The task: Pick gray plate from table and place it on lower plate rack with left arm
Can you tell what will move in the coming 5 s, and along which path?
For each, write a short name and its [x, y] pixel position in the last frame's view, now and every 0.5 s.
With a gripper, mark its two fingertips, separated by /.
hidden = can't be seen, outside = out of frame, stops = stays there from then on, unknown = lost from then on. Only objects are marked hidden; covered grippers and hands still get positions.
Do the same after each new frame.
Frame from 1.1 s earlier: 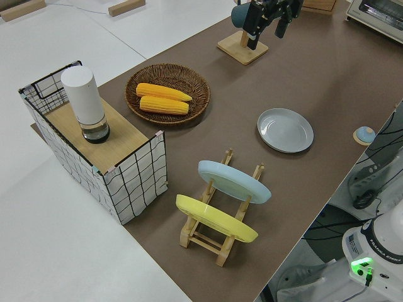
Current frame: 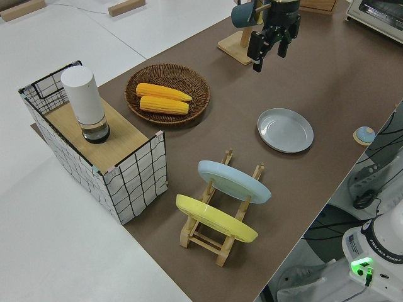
gray plate: [285, 130] [285, 130] [285, 130] [285, 130] [285, 130] [285, 130] [285, 130] [286, 123] [286, 110] [286, 98] [285, 90]
robot gripper: [258, 70]/[281, 56] [258, 94]/[280, 79] [258, 117]/[279, 102] [258, 140]/[278, 124] [261, 148]/[280, 132] [264, 147]/[276, 136] [267, 146]/[272, 141] [268, 136]/[270, 133] [268, 121]/[271, 118] [268, 108]/[271, 104] [266, 98]/[269, 94]

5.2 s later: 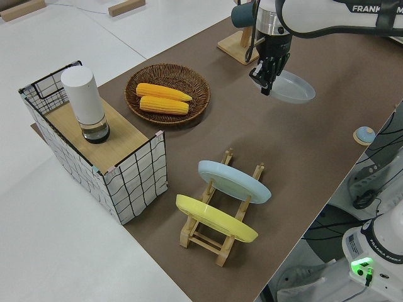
gray plate: [284, 86] [275, 98] [267, 111] [260, 123] [255, 134] [253, 142] [250, 150] [249, 154] stops
robot gripper: [265, 94]/[268, 90] [260, 98]/[263, 95] [256, 104]/[259, 101] [255, 113]/[257, 110] [254, 122]/[256, 118] [253, 130]/[255, 126] [252, 138]/[254, 134] [253, 131]/[258, 126] [256, 113]/[265, 108] [259, 96]/[273, 90] [259, 72]/[279, 64]

